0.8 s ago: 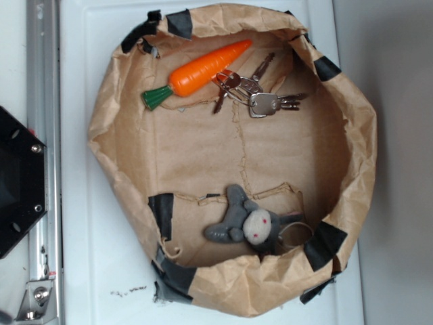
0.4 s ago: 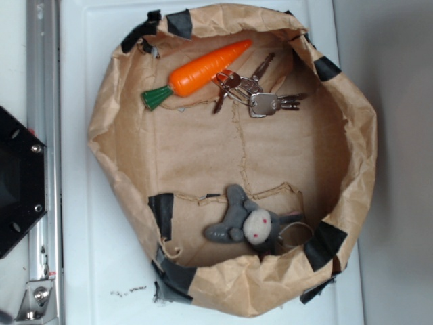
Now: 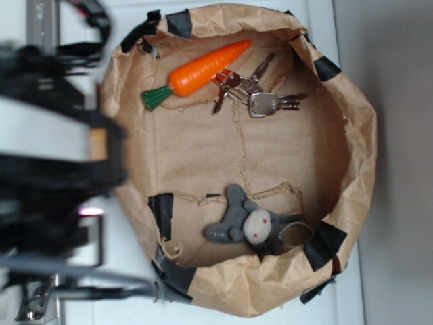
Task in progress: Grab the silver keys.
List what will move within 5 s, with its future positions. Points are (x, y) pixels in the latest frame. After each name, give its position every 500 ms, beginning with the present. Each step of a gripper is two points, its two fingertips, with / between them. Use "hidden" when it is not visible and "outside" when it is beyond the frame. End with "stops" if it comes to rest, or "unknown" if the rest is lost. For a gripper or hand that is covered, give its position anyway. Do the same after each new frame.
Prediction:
robot's right gripper: (99, 130)/(97, 228) (209, 114)/(196, 197) (226, 89)/(209, 163) (227, 89)/(209, 163) (234, 88)/(215, 157) (252, 89)/(222, 144) (252, 82)/(222, 135) (253, 77)/(224, 129) (250, 83)/(232, 116) (244, 93)/(236, 107) (244, 91)/(238, 105)

